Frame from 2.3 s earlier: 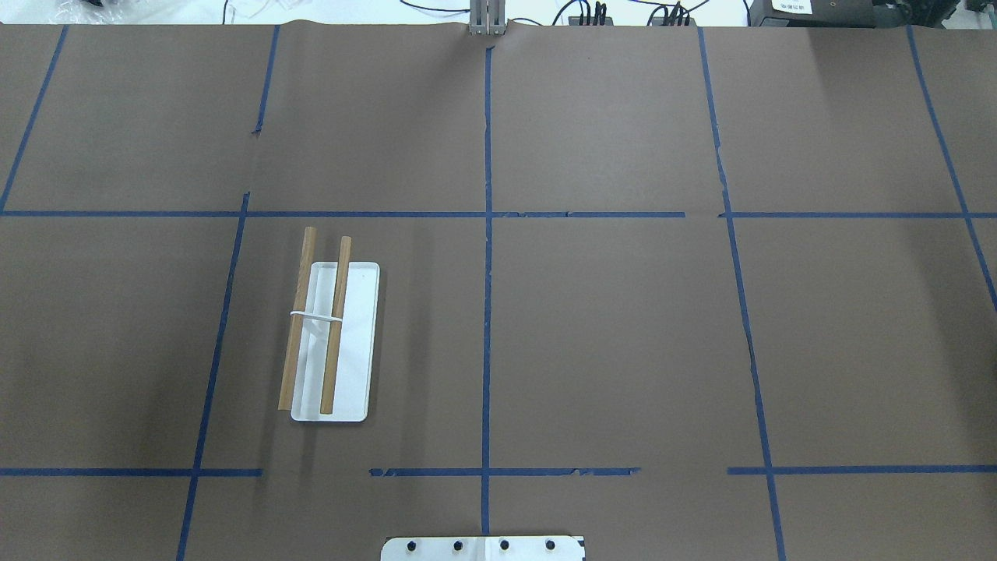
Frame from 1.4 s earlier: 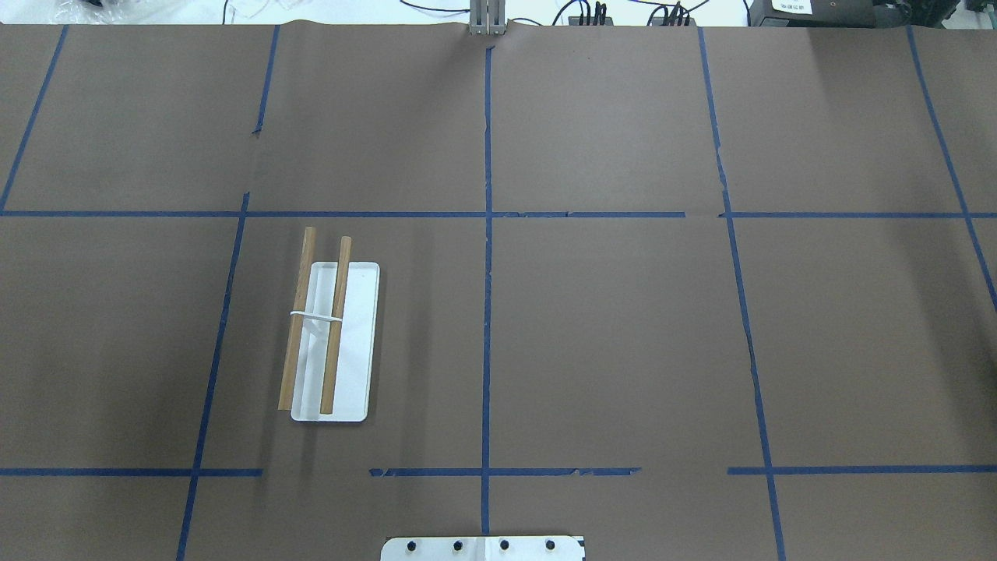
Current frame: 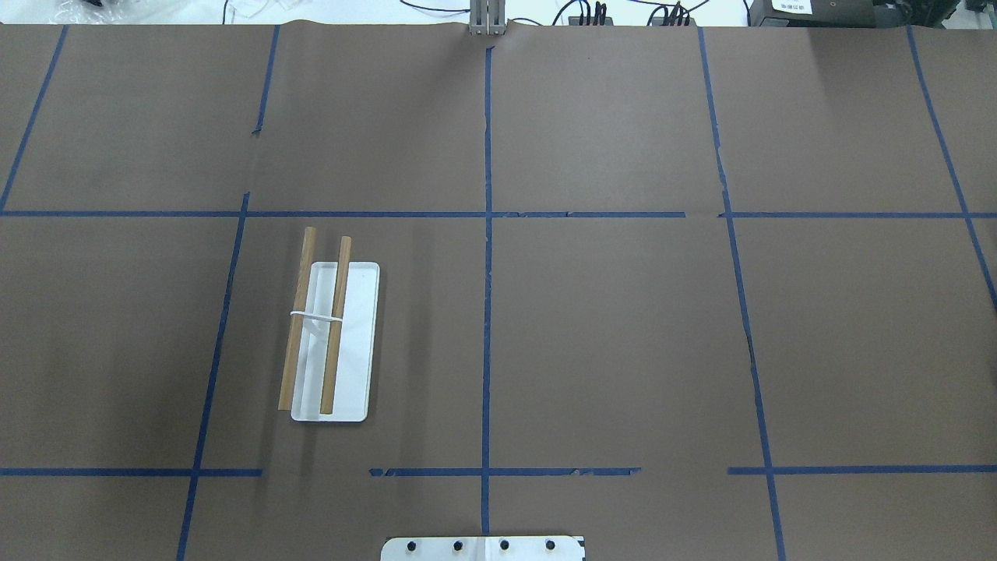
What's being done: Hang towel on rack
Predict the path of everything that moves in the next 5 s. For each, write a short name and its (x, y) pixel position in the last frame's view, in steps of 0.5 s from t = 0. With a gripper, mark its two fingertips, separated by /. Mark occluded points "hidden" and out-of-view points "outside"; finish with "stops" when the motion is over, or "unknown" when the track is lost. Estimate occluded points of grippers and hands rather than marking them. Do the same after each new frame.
purple towel: hidden hidden hidden (989, 290) (977, 203) (833, 151) (690, 134) (560, 203) (507, 240) (497, 249) (491, 252)
robot's left gripper: outside outside outside outside outside outside (15, 67)/(64, 57) (226, 105)/(270, 71) (389, 171)/(437, 133) (440, 188)/(492, 152) (454, 184)/(501, 152)
robot's right gripper: outside outside outside outside outside (858, 80)/(861, 80) (700, 98)/(703, 98) (561, 177)/(564, 176) (511, 214)/(515, 213) (502, 220)/(505, 219) (496, 225)/(499, 224)

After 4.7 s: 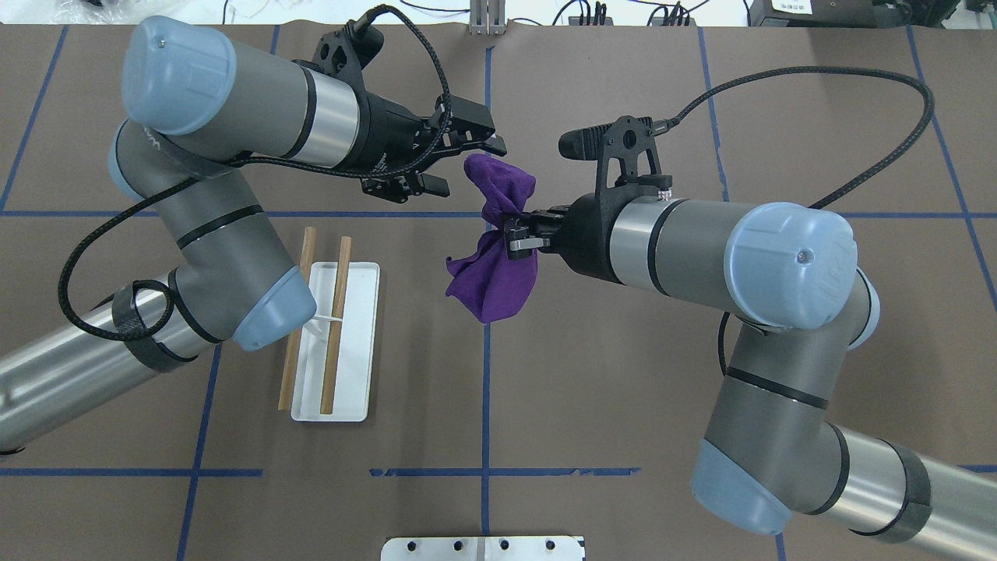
purple towel: (494, 251) (489, 252) (488, 252) (489, 229) (474, 198) (464, 178) (481, 217) (447, 280) (355, 299) (305, 285) (291, 284)
robot's left gripper: (449, 185)/(500, 149) (464, 182)/(499, 158) (484, 173)/(486, 171) (486, 177)/(488, 176) (475, 159)/(477, 157) (468, 103)/(470, 101) (479, 131)/(481, 129) (415, 204)/(417, 202) (296, 241)/(297, 239) (200, 241)/(202, 239) (179, 250)/(187, 243)
robot's right gripper: (499, 223)/(503, 222) (495, 224)/(499, 223) (494, 224)/(498, 223) (482, 244)/(519, 233) (566, 287)/(634, 266) (741, 266)/(815, 248) (909, 232)/(981, 200) outside outside stops

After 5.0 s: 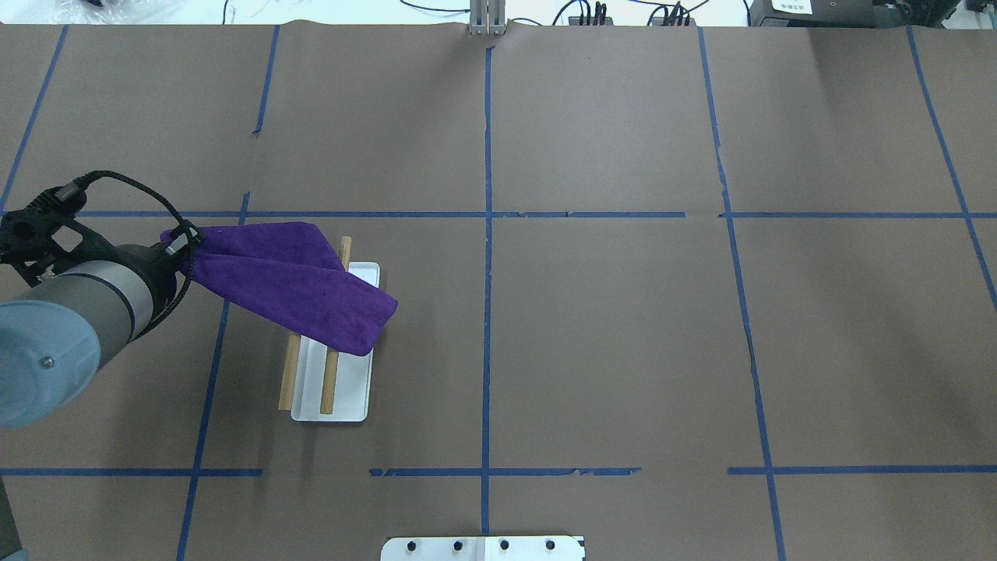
purple towel: (291, 284) (330, 295) stops
robot's left gripper: (179, 250)/(187, 243) (155, 267)/(205, 236) (119, 243)/(192, 224) (11, 163)/(91, 169) outside outside outside outside outside stops

